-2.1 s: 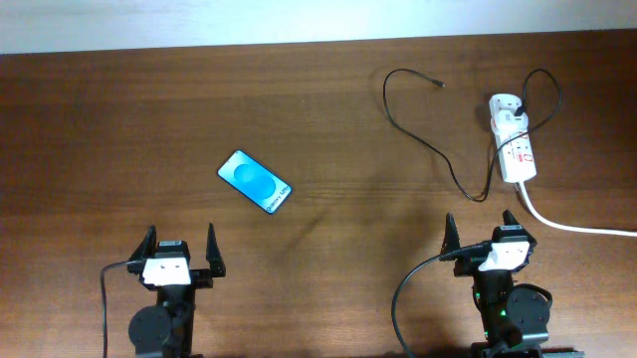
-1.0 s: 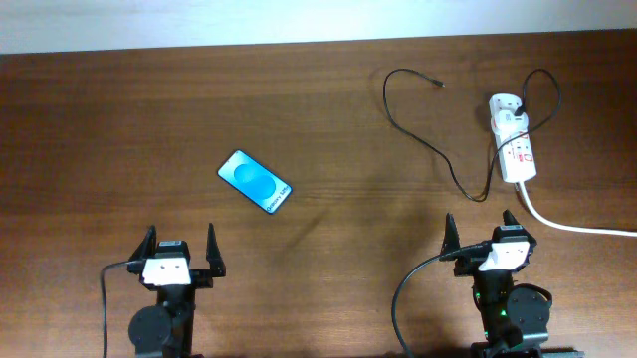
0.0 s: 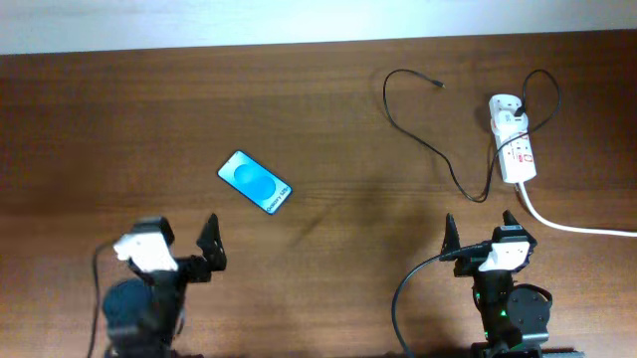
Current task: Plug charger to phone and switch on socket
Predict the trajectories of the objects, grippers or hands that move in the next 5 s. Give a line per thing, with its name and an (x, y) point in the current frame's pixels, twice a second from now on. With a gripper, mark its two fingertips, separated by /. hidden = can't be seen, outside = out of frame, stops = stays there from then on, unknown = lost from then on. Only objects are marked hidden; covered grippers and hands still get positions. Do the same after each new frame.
blue-screen smartphone: (255, 182) (255, 182) (254, 183) (254, 184) (258, 185) (280, 186) (302, 187) stops
robot's left gripper: (163, 225)/(215, 221) (205, 193)/(250, 177) (241, 156)/(278, 132) (239, 193)/(267, 162) (242, 197)/(263, 172) (263, 200)/(288, 176) (294, 195)/(312, 166) (295, 198)/(313, 169) (298, 196)/(315, 166) stops
robot's right gripper: (450, 214)/(503, 212) (451, 214)/(504, 212) (451, 214)/(504, 212) (451, 214)/(504, 212) (451, 214)/(504, 212) (451, 214)/(504, 212) (451, 214)/(504, 212) (451, 214)/(504, 212) (414, 231)/(432, 220) (331, 209)/(363, 209) (290, 183)/(315, 183)

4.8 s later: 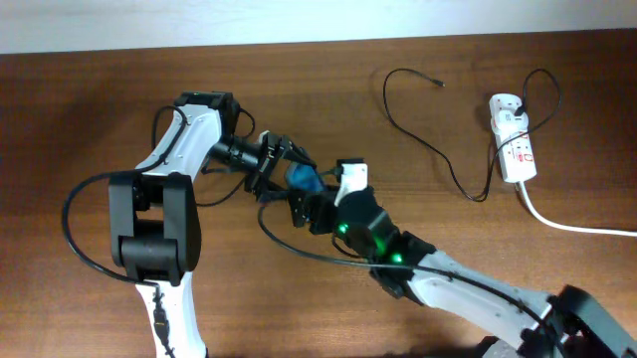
blue-screen smartphone: (306, 186) (306, 183) (333, 176) (356, 176) (337, 174) (305, 185) (308, 176) (284, 172) (289, 166) (313, 168) (317, 167)
robot's left gripper: (298, 194)/(315, 164) (300, 192)/(317, 163) (304, 197)/(328, 162) (131, 153)/(195, 168) (281, 187)/(290, 154) (304, 195)/(309, 164) (307, 179)/(308, 172) (304, 158)/(304, 157) (295, 166)/(296, 165) (322, 160)/(322, 159) (321, 159)/(321, 158)
robot's right gripper: (290, 189)/(326, 187) (295, 186)/(313, 187) (312, 190)/(314, 190) (361, 186)/(361, 186) (359, 182)/(360, 182) (307, 188)/(307, 188) (303, 183)/(303, 184) (289, 184)/(293, 219) (386, 159)/(413, 193) (442, 51)/(462, 88) (413, 67)/(412, 83)

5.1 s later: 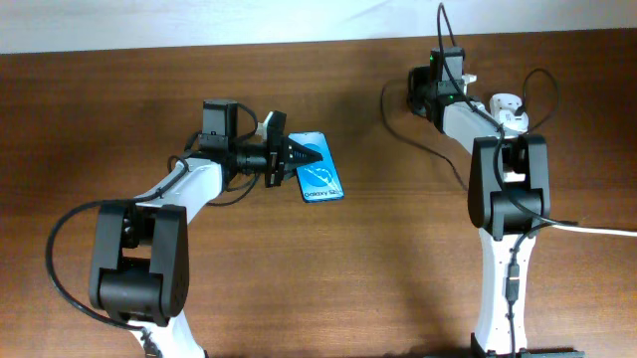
blue-screen smartphone: (317, 167) (297, 150) (252, 139) (252, 139) (284, 138) (307, 138) (310, 139) (312, 138) (312, 137) (314, 141) (319, 143)
black charger cable: (470, 141) (482, 169) (468, 205) (468, 206) (450, 201) (438, 195) stops
robot's left gripper: (321, 159)/(321, 158) (304, 141)/(304, 141) (258, 130)/(257, 129) (258, 130)/(257, 129) (266, 130)/(266, 129) (313, 129)/(313, 128) (321, 130)/(320, 130) (320, 130)/(320, 130) (321, 130)/(321, 129) (322, 131)/(322, 130) (323, 134)/(323, 134)
robot's right gripper: (411, 77)/(411, 81) (404, 153)/(405, 153) (368, 223)/(404, 223) (364, 238)/(378, 238) (350, 227)/(351, 227) (314, 229)/(314, 229) (312, 224)/(312, 224) (313, 220)/(313, 220) (314, 220)/(314, 220) (312, 220)/(313, 219) (315, 224)/(338, 217)

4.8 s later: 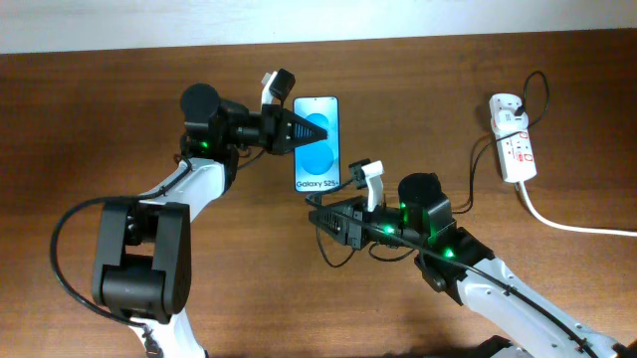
blue-screen smartphone: (317, 144) (322, 140) (326, 136) (402, 155) (357, 166) (327, 174) stops
black charger cable: (438, 191) (442, 191) (445, 191) (471, 194) (458, 197) (450, 199) stops
robot's left gripper: (325, 136)/(325, 135) (323, 134)/(323, 134) (332, 133)/(332, 133) (365, 138)/(366, 138) (335, 169)/(343, 167) (312, 167)/(349, 162) outside/(258, 3) (18, 108)/(103, 90) (18, 97)/(104, 81) (22, 87)/(106, 72) outside/(90, 80)
robot's right gripper: (311, 214)/(317, 211) (308, 208)/(327, 203) (303, 208)/(346, 195) (494, 222)/(560, 227) (396, 183)/(455, 202) (404, 186)/(462, 209) (539, 172)/(539, 172) (534, 142)/(534, 142) (521, 131)/(521, 131) (519, 134)/(519, 135) (516, 139)/(516, 139)

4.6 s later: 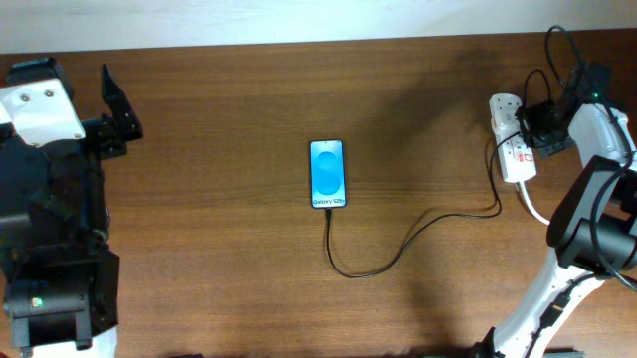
robot's left gripper: (21, 87)/(106, 72) outside/(89, 80) outside/(131, 240) (13, 279)/(148, 297) (161, 348)/outside (161, 347)/outside (161, 347)/outside (156, 320)/(222, 334) (179, 219)/(234, 231) (171, 223)/(225, 230) (164, 226)/(219, 228)
robot's right gripper: (518, 135)/(518, 135) (513, 147)/(513, 147) outside outside (520, 203)/(564, 201) (457, 208)/(507, 208) (455, 214)/(508, 212) stops

